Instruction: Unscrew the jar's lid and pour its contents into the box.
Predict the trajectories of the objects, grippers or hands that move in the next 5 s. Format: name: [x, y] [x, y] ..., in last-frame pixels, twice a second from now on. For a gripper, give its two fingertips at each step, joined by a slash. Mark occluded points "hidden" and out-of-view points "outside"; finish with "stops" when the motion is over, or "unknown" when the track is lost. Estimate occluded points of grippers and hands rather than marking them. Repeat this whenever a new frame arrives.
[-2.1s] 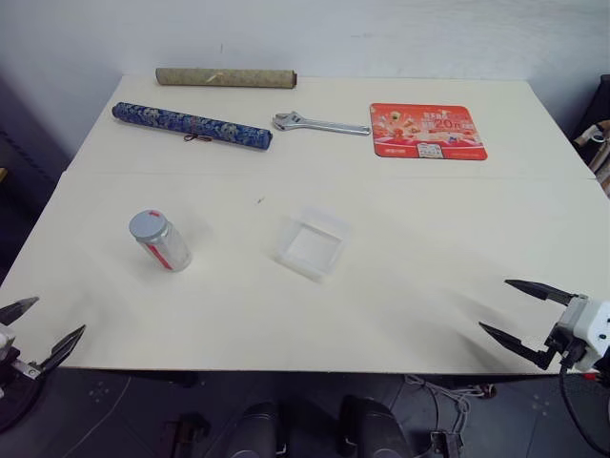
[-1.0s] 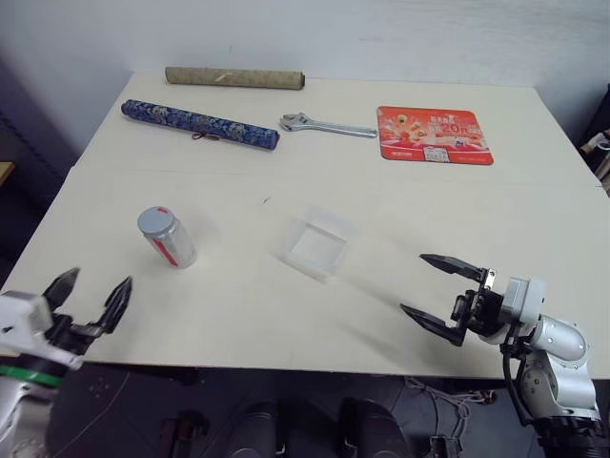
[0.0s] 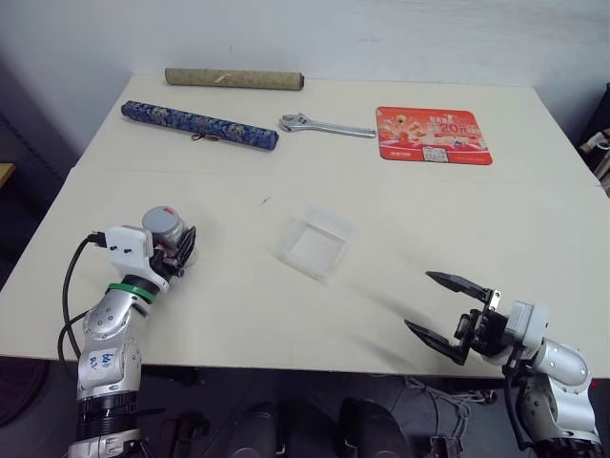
silver jar with red label: [173, 239] [221, 249] [280, 261] [286, 257] [289, 257] [296, 269] [290, 264] [294, 249] [296, 252] [293, 255] [291, 256]
grey jar lid: [161, 221] [214, 228] [279, 237] [285, 233] [288, 232] [294, 247] [288, 242] [291, 224] [295, 227] [292, 231] [289, 233]
left gripper: [157, 220]/[195, 226] [220, 228]/[246, 243] [296, 239]/[309, 267] [303, 236]/[314, 264] [305, 235]/[315, 263] [315, 249]/[321, 282] [310, 247]/[313, 281] [309, 229]/[320, 259] [312, 232]/[322, 262] [310, 235]/[319, 264] [307, 236]/[317, 266]
right gripper: [404, 320]/[425, 272] [335, 280]/[354, 230] [248, 228]/[265, 174] [258, 245]/[270, 197] [269, 248]/[277, 212] [286, 272]/[282, 227] [298, 276]/[289, 216] [278, 239]/[287, 183] [265, 243]/[274, 189] [284, 242]/[291, 191] [321, 237]/[328, 191]

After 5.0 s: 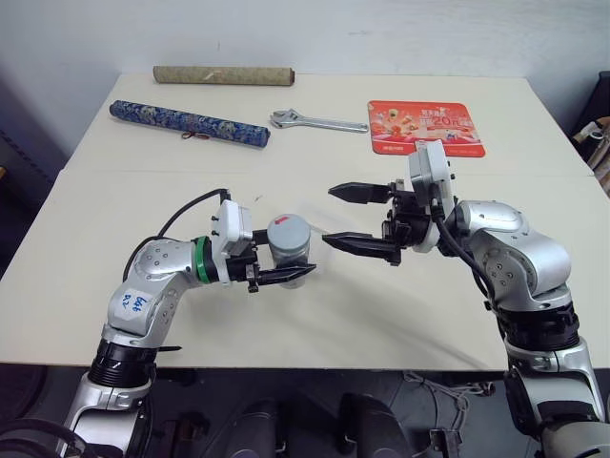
silver jar with red label: [291, 256] [291, 256] [292, 255] [292, 255] [293, 255] [293, 256] [289, 253] [266, 233] [248, 191] [273, 170] [304, 156]
grey jar lid: [289, 233] [289, 231] [291, 230] [291, 230] [291, 231] [291, 231] [317, 226] [424, 219] [460, 256] [467, 260] [465, 259]
left gripper: [307, 236]/[317, 266] [307, 235]/[318, 266] [309, 235]/[318, 264] [309, 235]/[318, 264] [309, 235]/[318, 264] [310, 236]/[319, 265] [305, 233]/[315, 262] [279, 214]/[293, 242] [261, 173]/[274, 198] [289, 146]/[290, 177] [326, 165]/[333, 153]
right gripper: [321, 237]/[328, 191] [271, 250]/[278, 195] [265, 245]/[274, 192] [279, 249]/[285, 197] [289, 250]/[293, 198] [270, 254]/[273, 205] [294, 238]/[300, 206] [403, 218]/[423, 198] [442, 245]/[472, 223] [417, 290]/[439, 252] [416, 279]/[444, 246]

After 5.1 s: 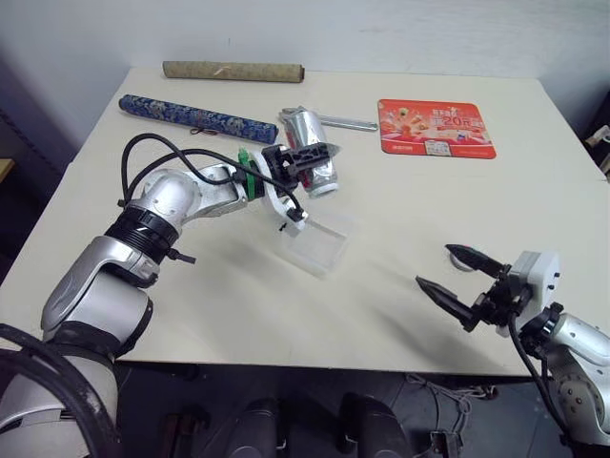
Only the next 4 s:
silver jar with red label: [311, 153] [312, 162] [286, 164] [272, 162] [285, 160] [308, 164] [298, 163] [189, 194] [120, 225]
left gripper: [334, 169]/[341, 148] [335, 178]/[341, 166] [293, 161]/[308, 173] [273, 145]/[290, 172] [295, 153]/[307, 164] [331, 179]/[338, 164] [316, 172]/[322, 151] [184, 183]/[213, 184] [103, 210]/[140, 211]
right gripper: [416, 277]/[445, 245] [411, 262]/[442, 232] [407, 265]/[437, 235] [403, 268]/[431, 238] [400, 270]/[428, 239] [398, 271]/[425, 240] [395, 272]/[423, 240] [381, 277]/[405, 235] [371, 280]/[394, 234]

